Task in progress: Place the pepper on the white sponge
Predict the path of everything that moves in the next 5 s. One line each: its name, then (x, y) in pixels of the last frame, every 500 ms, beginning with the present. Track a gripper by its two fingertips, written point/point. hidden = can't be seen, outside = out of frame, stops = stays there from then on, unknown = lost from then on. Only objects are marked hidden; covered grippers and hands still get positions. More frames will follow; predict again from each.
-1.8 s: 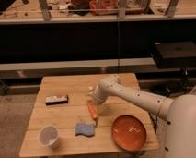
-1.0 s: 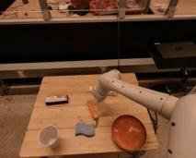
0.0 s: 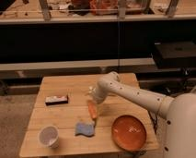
robot's right gripper: (96, 110)/(85, 95) (96, 107)/(79, 98) (96, 106)/(76, 106) (98, 107)/(78, 108) (99, 108)/(79, 110) (99, 109)/(80, 111) (98, 110)/(80, 111) (95, 112)/(86, 113) (95, 111)/(84, 112) (90, 111)/(88, 111) (89, 111)/(88, 111)

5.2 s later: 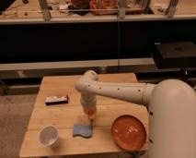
orange pepper: (90, 112) (89, 114) (88, 116) (87, 119) (86, 122) (85, 124) (84, 125) (83, 126) (83, 127) stops
robot's right gripper: (89, 112)/(87, 112) (88, 114)/(86, 114) (86, 116)/(85, 117) (85, 119)/(84, 119) (84, 121)/(83, 122) (83, 123)/(81, 124) (81, 124)/(80, 125) (81, 126)/(78, 127) (83, 125)/(75, 129) (84, 125)/(73, 130) (84, 125)/(72, 130)

